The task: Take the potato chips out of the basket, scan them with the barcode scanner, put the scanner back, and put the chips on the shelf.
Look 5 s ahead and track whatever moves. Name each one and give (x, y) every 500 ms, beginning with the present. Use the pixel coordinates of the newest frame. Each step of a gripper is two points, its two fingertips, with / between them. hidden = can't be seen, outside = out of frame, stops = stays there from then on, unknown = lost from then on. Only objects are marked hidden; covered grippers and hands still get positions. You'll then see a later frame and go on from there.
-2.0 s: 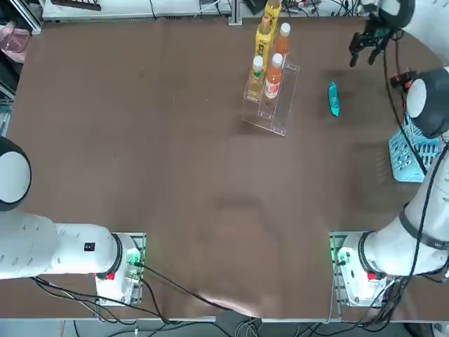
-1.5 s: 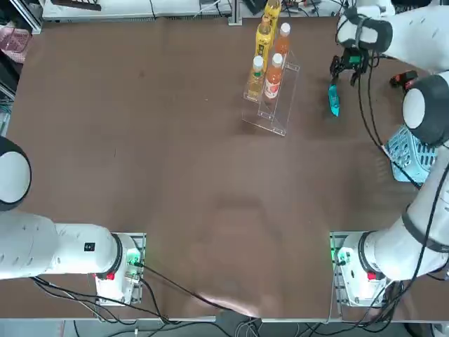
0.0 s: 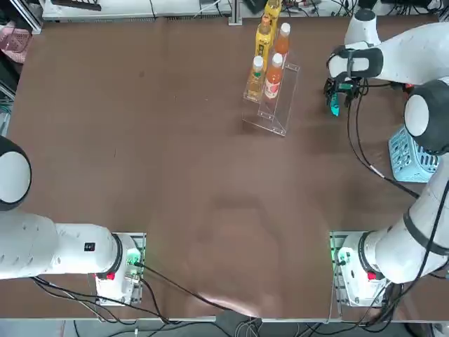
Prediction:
teal potato chips packet: (334, 99) (334, 99) (334, 99) (334, 99) (334, 100) (338, 100) (339, 100) (337, 93) (336, 86) (323, 81) (311, 77)
right gripper: (327, 105)/(347, 107) (326, 106)/(346, 109) (326, 106)/(346, 109) (326, 107)/(346, 109) (328, 107)/(345, 110) (332, 109)/(342, 110) (333, 109)/(342, 110) (331, 101)/(340, 102) (329, 93)/(339, 94) (315, 87)/(326, 90) (303, 83)/(314, 87)

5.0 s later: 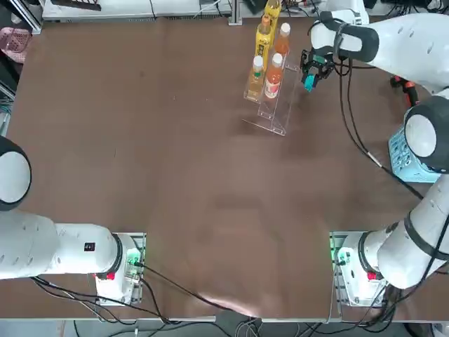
teal potato chips packet: (311, 77) (305, 76) (300, 75) (293, 89) (290, 99) stops
right gripper: (303, 83)/(314, 87) (297, 81)/(307, 85) (292, 78)/(302, 84) (289, 76)/(302, 83) (287, 73)/(303, 83) (287, 73)/(303, 83) (307, 61)/(324, 69) (326, 48)/(346, 55) (345, 36)/(367, 41) (363, 23)/(387, 27) (378, 15)/(403, 19)

